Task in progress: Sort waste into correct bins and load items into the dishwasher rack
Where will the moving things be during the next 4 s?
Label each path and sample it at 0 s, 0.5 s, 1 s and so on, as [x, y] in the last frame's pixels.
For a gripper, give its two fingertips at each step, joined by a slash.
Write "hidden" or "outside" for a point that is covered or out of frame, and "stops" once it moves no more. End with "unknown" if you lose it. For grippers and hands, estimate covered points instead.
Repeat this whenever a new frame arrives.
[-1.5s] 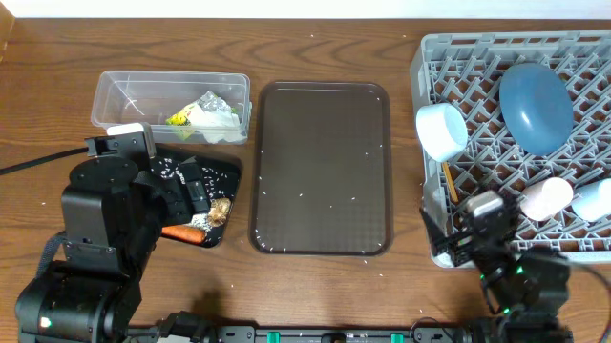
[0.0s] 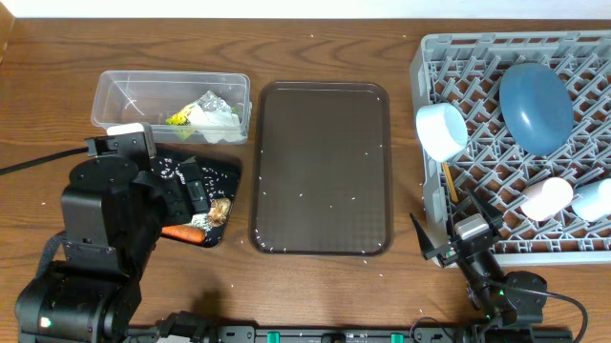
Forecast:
robot's left gripper: [131, 172]/[194, 161] [130, 151]/[195, 144] [159, 184]/[218, 191] [175, 200]/[227, 206] [184, 195]/[233, 200] stops

